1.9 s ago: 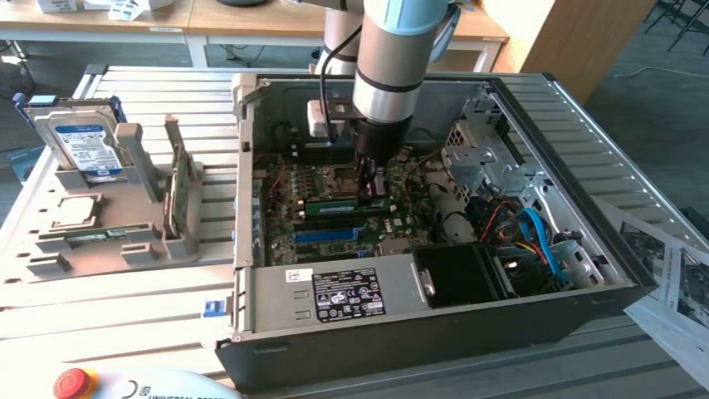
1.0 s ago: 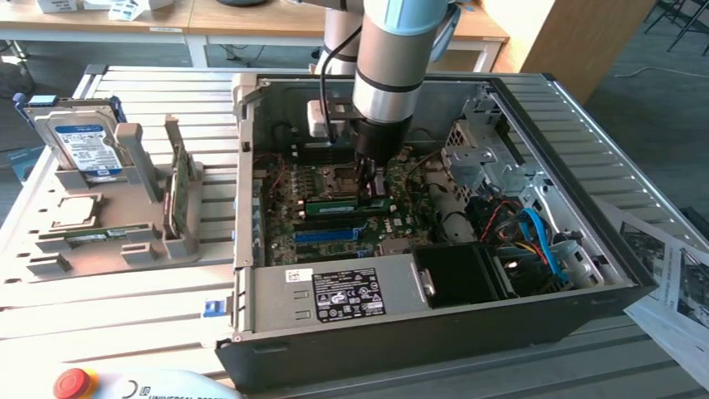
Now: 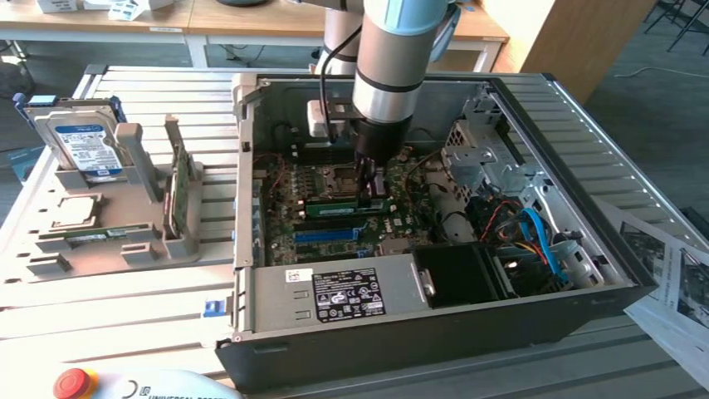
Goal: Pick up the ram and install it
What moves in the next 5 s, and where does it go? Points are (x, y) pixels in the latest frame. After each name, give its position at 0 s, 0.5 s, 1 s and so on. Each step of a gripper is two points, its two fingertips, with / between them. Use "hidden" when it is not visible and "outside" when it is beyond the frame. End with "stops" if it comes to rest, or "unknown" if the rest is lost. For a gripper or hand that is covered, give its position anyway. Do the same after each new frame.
gripper: (361, 201)/(362, 206) (361, 200)/(362, 205) (361, 199)/(362, 204) (361, 198)/(362, 202) (362, 195)/(363, 200) (362, 192)/(364, 197) (363, 188)/(364, 193) (364, 184)/(366, 189) (366, 178)/(367, 183) (367, 173)/(368, 178) (368, 167)/(370, 172)

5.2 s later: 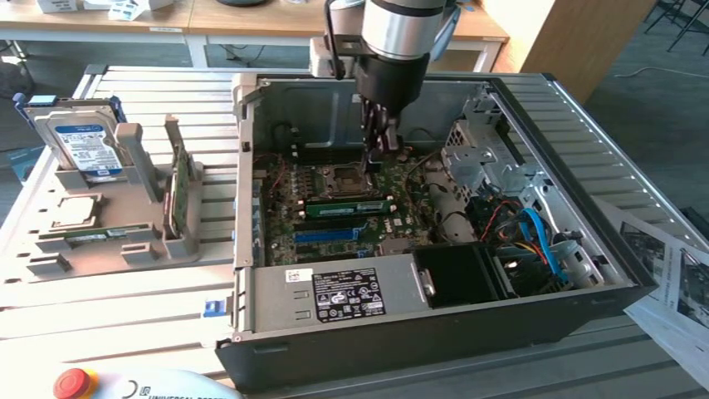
gripper: (369, 165)/(370, 170) (370, 160)/(371, 165) (371, 155)/(372, 160) (372, 151)/(373, 156) (372, 148)/(374, 153) stops

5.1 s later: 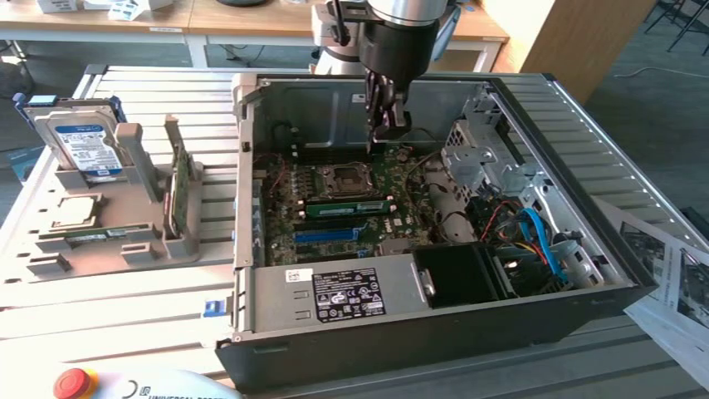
gripper: (374, 150)/(374, 150) (379, 150)/(379, 150) (383, 150)/(383, 150) (385, 151)/(385, 151) (388, 152)/(388, 152) (390, 153)/(390, 153) (389, 153)/(389, 153) (389, 153)/(389, 153) (390, 153)/(390, 153) (395, 153)/(395, 153) (399, 154)/(399, 154)

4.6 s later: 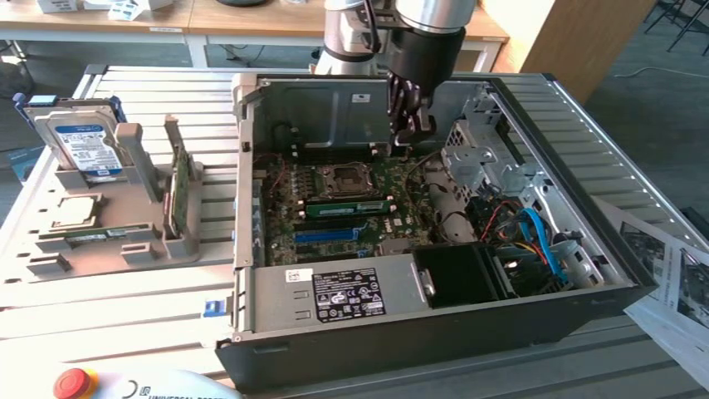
gripper: (396, 153)/(396, 153) (400, 154)/(400, 154) (403, 154)/(403, 154) (403, 154)/(403, 154) (403, 155)/(403, 155) (402, 158)/(402, 159) (401, 161)/(401, 161) (400, 164)/(400, 164) (400, 167)/(400, 167) (399, 170)/(399, 171) (398, 174)/(398, 174)

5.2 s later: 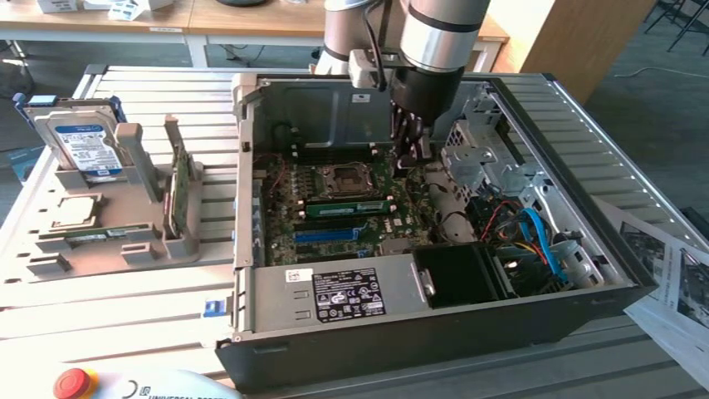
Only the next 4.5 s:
gripper: (397, 175)/(397, 175) (396, 179)/(396, 179) (395, 182)/(395, 182) (394, 185)/(394, 185) (393, 188)/(393, 188) (392, 191)/(392, 192) (391, 195)/(391, 195) (391, 198)/(391, 198) stops

